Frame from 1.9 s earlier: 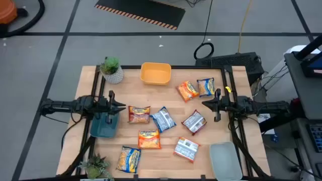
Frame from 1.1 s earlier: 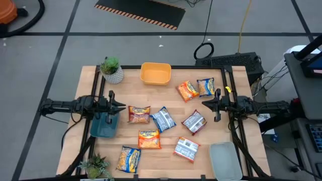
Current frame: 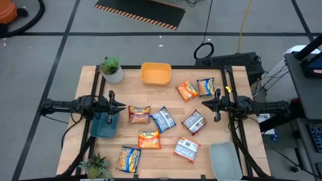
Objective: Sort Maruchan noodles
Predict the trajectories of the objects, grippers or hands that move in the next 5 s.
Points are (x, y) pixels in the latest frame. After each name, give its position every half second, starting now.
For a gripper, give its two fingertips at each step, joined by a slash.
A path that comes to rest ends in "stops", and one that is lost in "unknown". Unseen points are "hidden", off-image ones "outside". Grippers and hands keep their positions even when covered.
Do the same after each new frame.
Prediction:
robot's left gripper: (126, 106)/(126, 109) (126, 106)/(126, 109) (126, 106)/(126, 109) (126, 106)/(126, 109) (126, 106)/(126, 109) (126, 106)/(126, 108) (126, 106)/(126, 108) (125, 106)/(124, 109) (119, 98)/(119, 101) (125, 99)/(125, 100) (126, 95)/(126, 95)

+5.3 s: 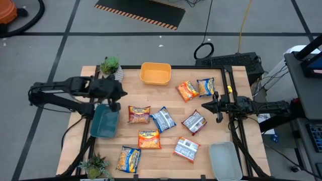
robot's left gripper: (127, 93)/(127, 94) (130, 95)/(131, 96) (131, 96)/(132, 101) (125, 101)/(125, 105) (129, 99)/(129, 106) (129, 102)/(128, 111) (129, 105)/(128, 113) (130, 109)/(130, 110) (132, 105)/(132, 105) (133, 102)/(133, 105) (134, 100)/(132, 108)

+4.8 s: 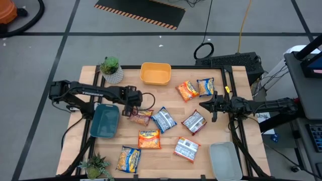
dark red noodle packet: (141, 116) (141, 116) (143, 119) (143, 117) (144, 115) (144, 117) (144, 117) (144, 118) (143, 118) (145, 117) (152, 115)
robot's left gripper: (134, 98)/(133, 106) (135, 103)/(132, 111) (136, 108)/(136, 109) (137, 104)/(137, 105) (138, 104)/(138, 104) (138, 106)/(138, 106) (138, 107)/(138, 107) (139, 107)/(139, 107) (140, 107)/(140, 107) (140, 102)/(140, 103) (140, 87)/(143, 92)
robot's right gripper: (199, 105)/(199, 105) (199, 107)/(199, 106) (199, 107)/(199, 107) (199, 105)/(199, 105) (195, 106)/(196, 105) (164, 115)/(166, 108) (148, 117)/(149, 109) (148, 120)/(148, 113) (147, 123)/(147, 118) (149, 122)/(148, 121) (157, 114)/(157, 112)

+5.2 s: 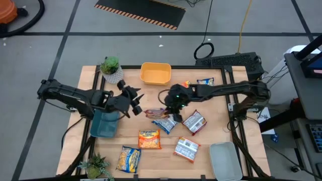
dark red noodle packet: (156, 114) (177, 120) (197, 136) (218, 152) (226, 157) stops
robot's left gripper: (142, 89)/(145, 94) (148, 97)/(151, 102) (157, 107)/(160, 112) (162, 120)/(164, 125) (162, 124)/(164, 130) (163, 122)/(165, 127) (162, 121)/(164, 126) (160, 121)/(162, 126) (158, 119)/(161, 123) (159, 107)/(163, 110) (159, 104)/(163, 107)
robot's right gripper: (165, 114)/(164, 113) (185, 118)/(185, 116) (206, 136)/(206, 135) (227, 152)/(227, 152) (237, 156)/(237, 156) (233, 158)/(232, 155) (231, 154)/(230, 149) (223, 143)/(221, 138) (211, 138)/(209, 132) (206, 139)/(204, 133) (200, 133)/(199, 128)

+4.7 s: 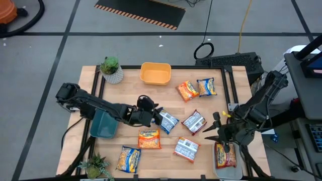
dark red noodle packet with white label: (194, 122) (194, 122) (194, 122) (194, 122) (194, 122) (194, 123) (194, 124) (194, 123) (193, 117) (191, 111) (187, 107)
robot's left gripper: (159, 104)/(163, 107) (159, 105)/(163, 109) (160, 106)/(163, 110) (160, 109)/(163, 114) (160, 108)/(162, 113) (159, 109)/(160, 114) (156, 115)/(157, 121) (154, 116)/(155, 121) (156, 114)/(157, 120) (160, 111)/(162, 117) (168, 106)/(170, 111)
robot's right gripper: (205, 138)/(203, 132) (198, 131)/(196, 126) (193, 130)/(191, 125) (189, 118)/(189, 113) (190, 106)/(192, 102) (192, 110)/(197, 106) (189, 113)/(193, 110) (190, 114)/(192, 112) (193, 113)/(193, 113) (189, 106)/(189, 106) (187, 95)/(187, 95)

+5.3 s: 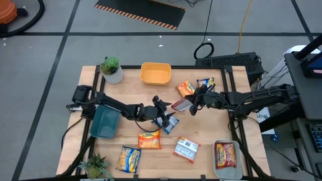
dark red noodle packet with white label: (183, 104) (183, 104) (181, 102) (180, 104) (183, 109) (181, 113) (178, 117) (179, 123) (181, 130) (199, 140) (217, 150)
robot's left gripper: (172, 104)/(176, 113) (177, 98)/(183, 109) (180, 97)/(183, 105) (181, 102)/(182, 105) (180, 110)/(181, 114) (171, 109)/(172, 113) (173, 116)/(173, 120) (173, 120)/(174, 126) (171, 126)/(174, 138) (171, 123)/(175, 134) (173, 119)/(177, 130)
robot's right gripper: (185, 96)/(185, 96) (184, 96)/(184, 96) (183, 95)/(183, 95) (182, 98)/(183, 97) (185, 108)/(186, 100) (186, 115)/(185, 104) (177, 120)/(176, 109) (179, 124)/(178, 120) (187, 132)/(186, 128) (213, 146)/(212, 143) (236, 163)/(235, 160)

